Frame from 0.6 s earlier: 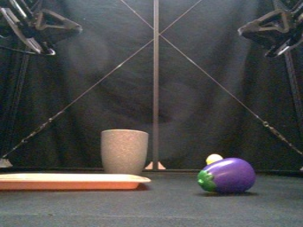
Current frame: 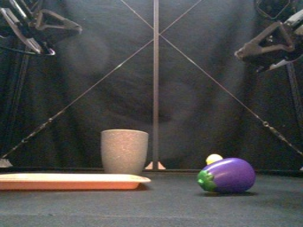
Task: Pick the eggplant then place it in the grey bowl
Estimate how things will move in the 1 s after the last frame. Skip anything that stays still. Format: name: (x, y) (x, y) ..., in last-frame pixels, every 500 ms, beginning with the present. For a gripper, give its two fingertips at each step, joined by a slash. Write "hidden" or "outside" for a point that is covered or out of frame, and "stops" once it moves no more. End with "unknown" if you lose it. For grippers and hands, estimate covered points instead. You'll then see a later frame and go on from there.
left gripper: (81, 30)/(80, 29) (80, 32)/(79, 31) (79, 37)/(78, 35)
right gripper: (238, 56)/(235, 54) (238, 106)/(210, 119) (246, 164)/(210, 165)

